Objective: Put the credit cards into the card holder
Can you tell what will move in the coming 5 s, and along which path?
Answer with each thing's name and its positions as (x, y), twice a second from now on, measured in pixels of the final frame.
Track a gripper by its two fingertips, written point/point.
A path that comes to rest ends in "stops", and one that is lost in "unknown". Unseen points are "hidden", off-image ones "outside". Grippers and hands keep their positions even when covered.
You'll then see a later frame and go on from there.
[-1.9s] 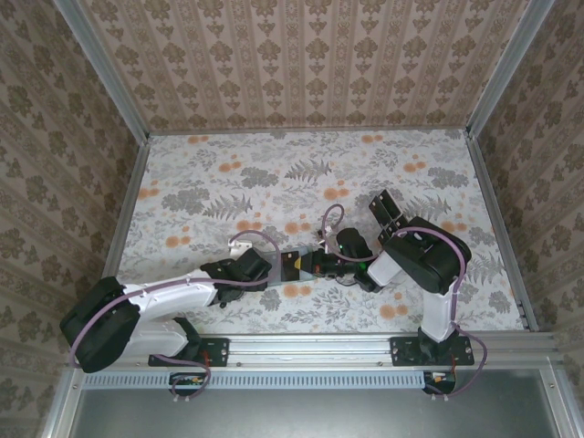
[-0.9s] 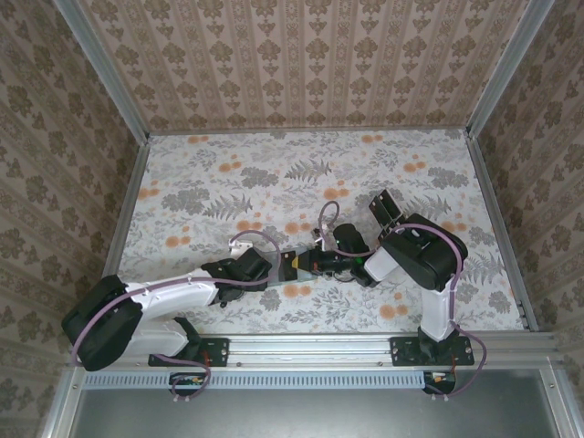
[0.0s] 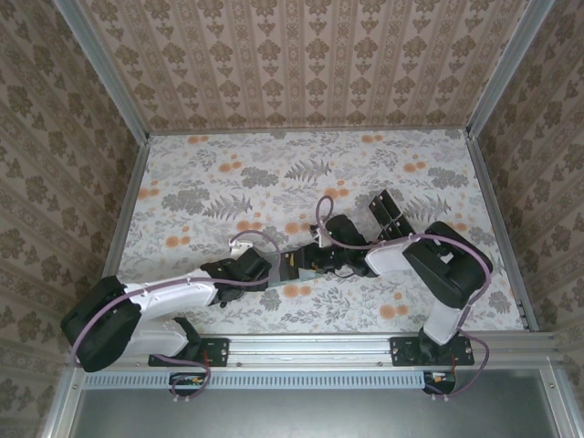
black credit card: (286, 266) (287, 266) (284, 267) (282, 267) (280, 268) (279, 268) (278, 268) (278, 268) (278, 268) (277, 269) (272, 270)
robot's left gripper: (226, 269)/(258, 272) (225, 268)/(257, 270) (225, 268)/(257, 270) (227, 268)/(259, 269) (226, 266)/(258, 268) (221, 260)/(254, 259) (226, 259)/(258, 259) (232, 261)/(264, 262) stops
robot's right gripper: (291, 262)/(299, 264) (294, 261)/(300, 262) (295, 266)/(295, 266) (288, 268)/(288, 268) (282, 268)/(290, 269) (286, 258)/(298, 258) (298, 255)/(311, 252) (292, 256)/(304, 251) (297, 261)/(311, 256) (290, 261)/(304, 259) (284, 261)/(296, 262)

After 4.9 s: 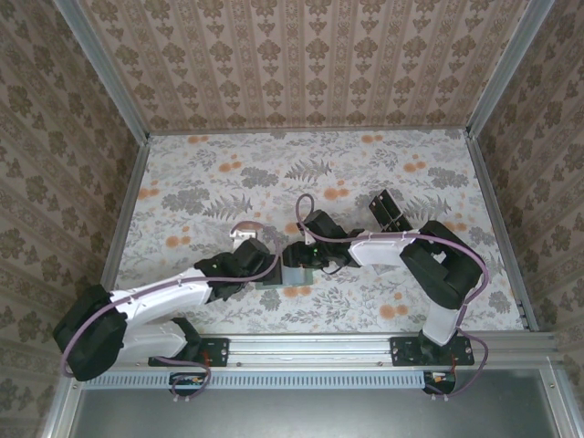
robot's left gripper: (236, 259)/(268, 260) (234, 263)/(266, 265) (233, 262)/(265, 263) (231, 266)/(263, 267) (239, 266)/(270, 269) (246, 266)/(277, 271) (247, 269)/(277, 276) (245, 271)/(276, 277) (245, 271)/(276, 277) (241, 269)/(273, 273) (223, 263)/(255, 262)
robot's right gripper: (285, 261)/(297, 262) (284, 264)/(297, 264) (283, 263)/(296, 260) (276, 267)/(288, 267) (275, 261)/(286, 264) (275, 259)/(286, 263) (275, 259)/(285, 263) (278, 253)/(289, 258) (286, 256)/(297, 260) (277, 259)/(289, 262) (260, 259)/(272, 261)

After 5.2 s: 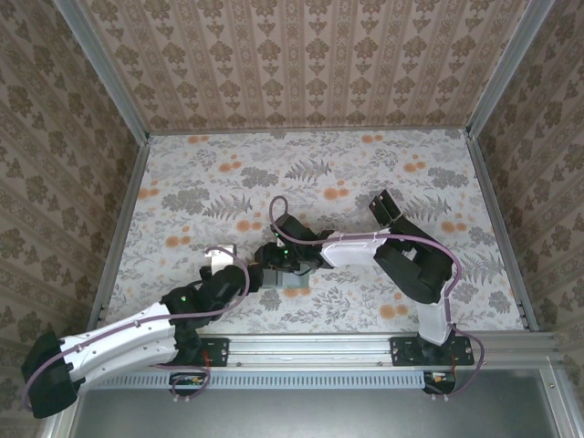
black credit card: hidden hidden hidden hidden hidden hidden hidden (350, 234) (290, 268) (282, 268) (288, 264)
robot's left gripper: (222, 265)/(254, 264) (220, 266)/(252, 263) (225, 262)/(257, 261) (229, 258)/(261, 258) (231, 257)/(262, 256) (231, 257)/(263, 255) (232, 257)/(263, 256) (229, 258)/(260, 256) (223, 259)/(255, 257) stops
robot's right gripper: (257, 263)/(270, 265) (271, 237)/(285, 238) (367, 233)/(384, 232) (384, 241)/(397, 238) (385, 245)/(394, 243) (386, 245)/(389, 244) (385, 242)/(385, 242) (352, 232)/(352, 232) (291, 267)/(291, 267) (286, 265)/(286, 265) (294, 259)/(294, 259)

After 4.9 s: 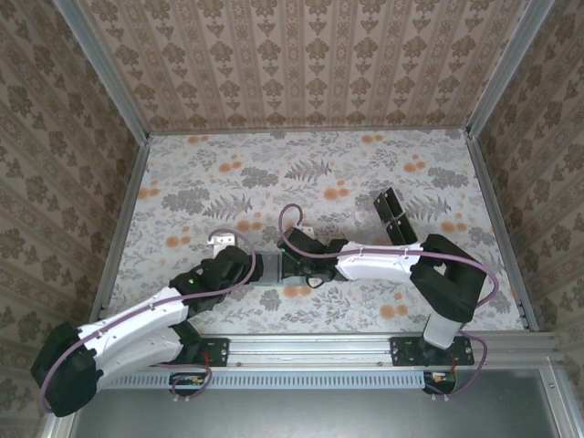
pale green card holder with clear sleeves: (278, 268) (285, 265) (291, 262) (291, 262) (291, 262) (291, 262) (291, 262) (291, 262) stops
black credit card: (286, 266) (295, 257) (304, 249) (304, 249) (300, 248) (301, 251) (300, 252) (299, 254) stops
robot's left gripper: (222, 260)/(254, 258) (226, 263)/(258, 261) (236, 262)/(268, 262) (238, 263)/(270, 266) (236, 264)/(268, 267) (240, 260)/(272, 263) (240, 264)/(272, 267) (240, 265)/(272, 267) stops
robot's right gripper: (290, 261)/(290, 261) (299, 254)/(299, 254) (309, 249)/(309, 249) (308, 251)/(308, 251) (305, 250)/(305, 250) (305, 251)/(305, 251) (304, 252)/(304, 252) (303, 255)/(303, 255) stops

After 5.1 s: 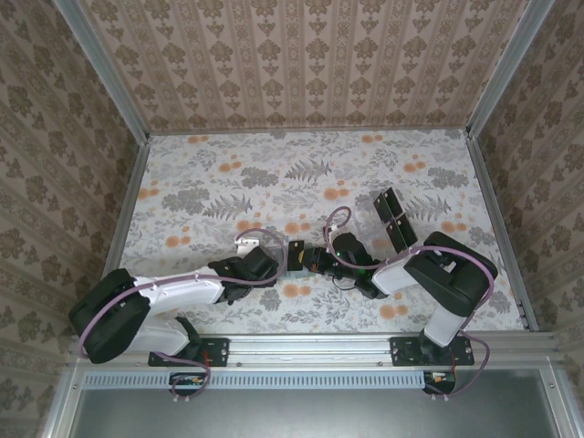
black credit card: (296, 255) (295, 255) (294, 255) (293, 255) (291, 254) (290, 254) (288, 253) (286, 255) (286, 258) (285, 260) (284, 264)
robot's left gripper: (235, 266)/(267, 267) (234, 266)/(266, 267) (231, 266)/(263, 268) (224, 265)/(257, 267) (227, 261)/(259, 262) (226, 266)/(258, 268) (226, 266)/(258, 268) (226, 266)/(258, 268) (226, 266)/(258, 268) (226, 266)/(258, 268) (219, 264)/(251, 264)
robot's right gripper: (300, 256)/(300, 256) (299, 256)/(299, 256) (299, 256)/(299, 256) (298, 256)/(298, 256) (295, 253)/(295, 253) (295, 254)/(295, 254) (293, 253)/(293, 253) (291, 256)/(291, 256) (289, 257)/(289, 257) (291, 262)/(291, 262) (289, 265)/(289, 265)

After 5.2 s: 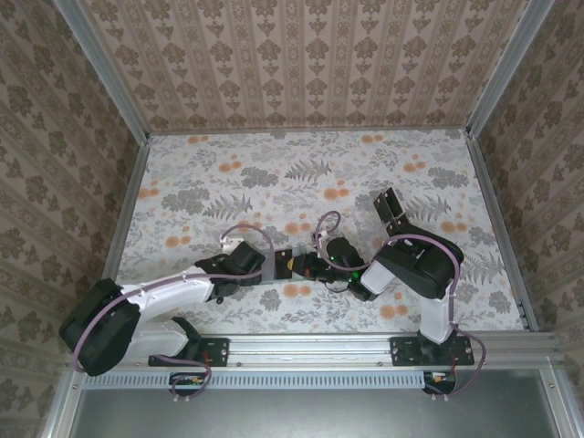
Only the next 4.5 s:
black credit card: (284, 265) (284, 265) (280, 265) (276, 265) (276, 265) (276, 266) (271, 266) stops
robot's right gripper: (289, 265)/(289, 265) (289, 266)/(289, 266) (286, 266)/(286, 266) (281, 265)/(281, 265) (281, 263)/(289, 265) (283, 265)/(286, 266) (276, 266)/(277, 266) (270, 265)/(279, 267) (275, 265)/(281, 266) (272, 261)/(279, 262)

